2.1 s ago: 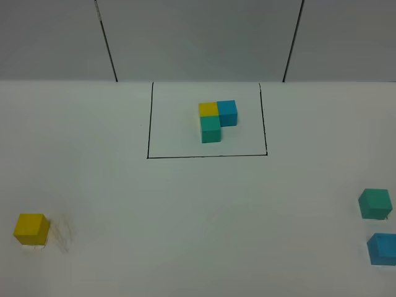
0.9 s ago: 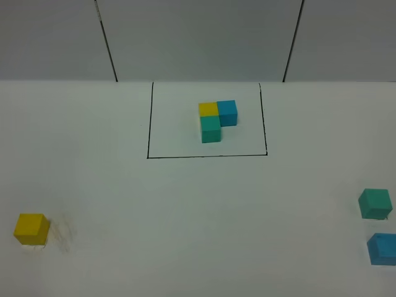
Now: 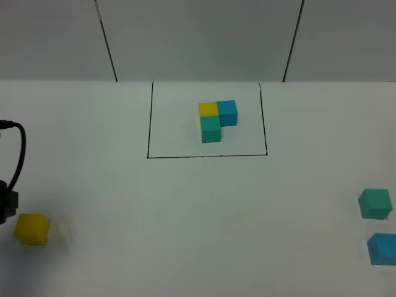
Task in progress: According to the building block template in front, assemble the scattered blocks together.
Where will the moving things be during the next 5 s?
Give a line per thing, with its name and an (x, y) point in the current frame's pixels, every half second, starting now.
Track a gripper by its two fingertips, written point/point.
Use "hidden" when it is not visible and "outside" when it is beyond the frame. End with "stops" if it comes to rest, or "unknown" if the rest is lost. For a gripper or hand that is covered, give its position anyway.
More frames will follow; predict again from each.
yellow cube: (32, 229) (32, 229) (33, 229) (35, 224) (44, 201) (113, 163) (168, 169) (204, 194) (204, 204) stops
left gripper: (5, 220)/(16, 197) (21, 224)/(26, 203) (37, 228)/(36, 209) (51, 227)/(46, 210) (56, 204)/(52, 188) (112, 173)/(120, 155) (165, 181)/(171, 161) (202, 205)/(205, 184) (201, 215)/(204, 194) (201, 216)/(204, 193) (198, 216)/(199, 178)

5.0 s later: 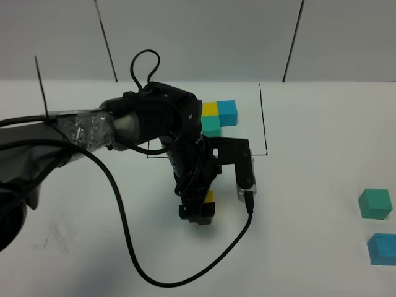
left gripper: (204, 222)/(203, 182) (140, 157)/(158, 132) (64, 129)/(94, 99) outside outside outside outside outside outside outside outside

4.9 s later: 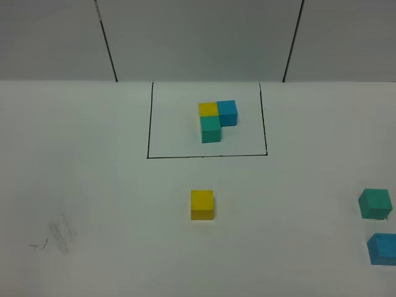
green cube: (375, 204) (375, 204) (375, 204) (375, 204) (375, 204) (375, 204) (374, 204) (372, 205) (355, 185) (311, 204) hidden
right gripper: outside outside outside outside outside (371, 185)/(395, 186) (359, 198)/(390, 198) (359, 205)/(385, 205) (344, 189)/(367, 186) (301, 208)/(325, 205) (248, 243)/(274, 244)

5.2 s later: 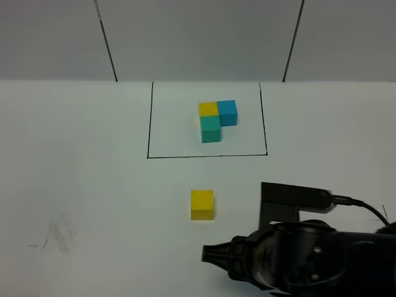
right gripper: (228, 257)/(254, 259) (183, 247)/(209, 247) (177, 241)/(202, 241) (181, 238)/(206, 238) (182, 236)/(207, 235) (187, 231)/(211, 231) (187, 230)/(211, 230) (187, 229)/(212, 228) (189, 227)/(213, 227) (191, 225)/(215, 225) (191, 225)/(215, 224)

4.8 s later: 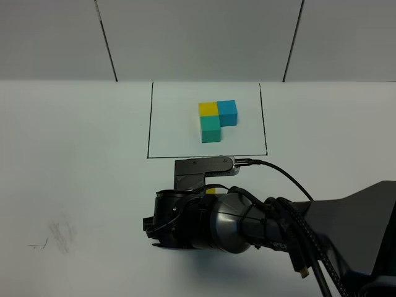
right gripper: (191, 225)/(215, 224) (190, 225)/(215, 224) (189, 225)/(214, 224) (187, 225)/(211, 224) (179, 226)/(217, 224) (172, 220)/(216, 217) (162, 181)/(214, 174) (248, 114)/(290, 102) (394, 40)/(395, 37) outside outside

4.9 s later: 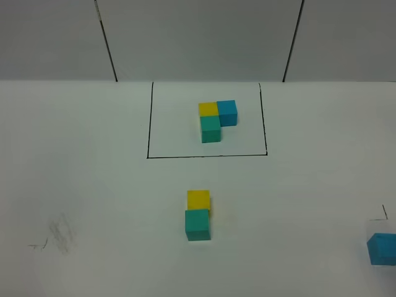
blue cube: (384, 249) (384, 249) (384, 249) (384, 249) (384, 249) (384, 249) (384, 249) (384, 249) (384, 249) (387, 248) (368, 219)
right gripper: outside outside outside outside outside (385, 227)/(395, 227) (380, 231)/(395, 231) (371, 238)/(395, 238) (365, 245)/(395, 245) (374, 246)/(395, 246) (359, 213)/(378, 225)

